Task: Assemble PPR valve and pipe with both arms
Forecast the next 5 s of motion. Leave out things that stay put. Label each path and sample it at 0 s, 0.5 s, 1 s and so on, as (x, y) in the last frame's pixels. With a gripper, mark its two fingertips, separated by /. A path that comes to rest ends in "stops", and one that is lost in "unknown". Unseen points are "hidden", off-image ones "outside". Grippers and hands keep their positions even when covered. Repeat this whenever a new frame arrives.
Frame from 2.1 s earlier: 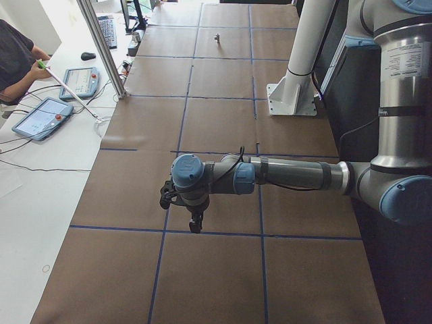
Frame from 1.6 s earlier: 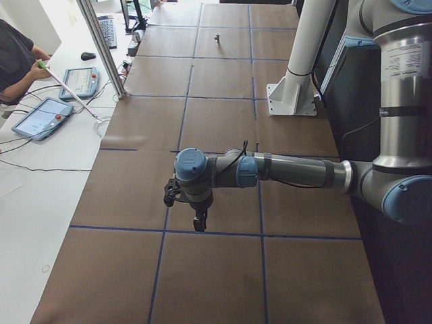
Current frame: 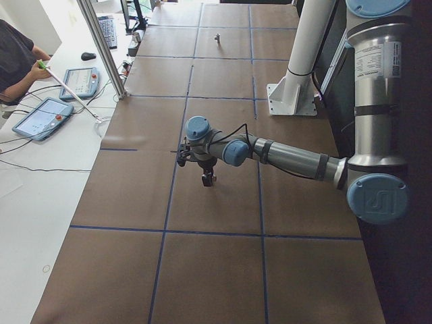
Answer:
white and brass PPR valve: (210, 178) (210, 178) (210, 178) (210, 177) (209, 175) (208, 162) (217, 131) (225, 102) (222, 93) stops
robot's left gripper: (211, 184)/(214, 166) (210, 176)/(212, 160) (209, 178)/(211, 163) (210, 179)/(212, 164) (209, 175)/(210, 168) (207, 163)/(208, 156) (210, 126)/(211, 119) (226, 100)/(227, 94) (222, 92)/(223, 87) stops

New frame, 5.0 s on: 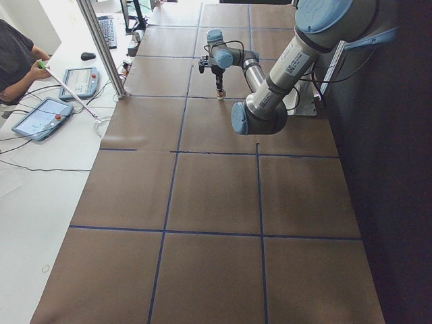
robot's left gripper: (221, 92)/(222, 87) (221, 92)/(221, 88) (221, 93)/(222, 85) (221, 87)/(222, 76) (222, 83)/(223, 72) (222, 83)/(223, 71) (222, 84)/(223, 71) (221, 85)/(222, 72) (220, 84)/(221, 71) (219, 83)/(220, 70) (221, 93)/(222, 79)
robot's right gripper: (225, 3)/outside (225, 3)/outside (225, 3)/outside (224, 9)/(223, 6) (221, 25)/(221, 19) (219, 34)/(218, 28) (219, 37)/(218, 32) (219, 39)/(219, 34) (219, 39)/(219, 37) (217, 40)/(217, 39) (219, 61)/(220, 60)

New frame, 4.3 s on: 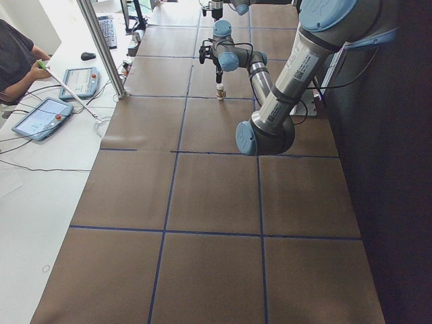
robot's left gripper: (219, 83)/(220, 70) (220, 88)/(221, 74) (221, 102)/(221, 87) (222, 106)/(221, 91) (222, 106)/(221, 91) (222, 106)/(221, 91) (222, 106)/(221, 91) (222, 104)/(222, 89) (223, 104)/(223, 89) (223, 115)/(225, 100) (216, 139)/(223, 124)
robot's right gripper: (218, 38)/(217, 36) (218, 52)/(219, 51) (219, 72)/(220, 70) (219, 78)/(220, 76) (220, 80)/(222, 78) (220, 80)/(222, 78) (220, 80)/(222, 78) (220, 81)/(222, 79) (218, 81)/(223, 75) (220, 63)/(225, 58) (221, 38)/(224, 33)

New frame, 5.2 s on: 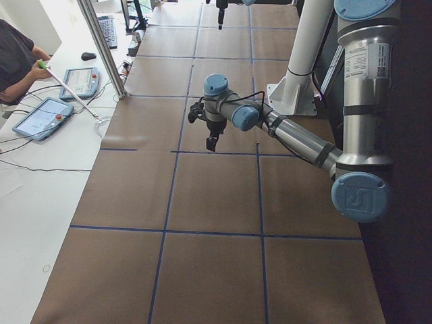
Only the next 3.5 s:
robot's left gripper: (213, 151)/(220, 135) (198, 198)/(209, 180) (203, 225)/(210, 202) (206, 221)/(211, 197) (203, 217)/(209, 193) (203, 215)/(208, 191) (202, 210)/(208, 187) (205, 211)/(212, 188)
robot's right gripper: (220, 30)/(221, 25) (220, 10)/(219, 5) (222, 2)/outside stops

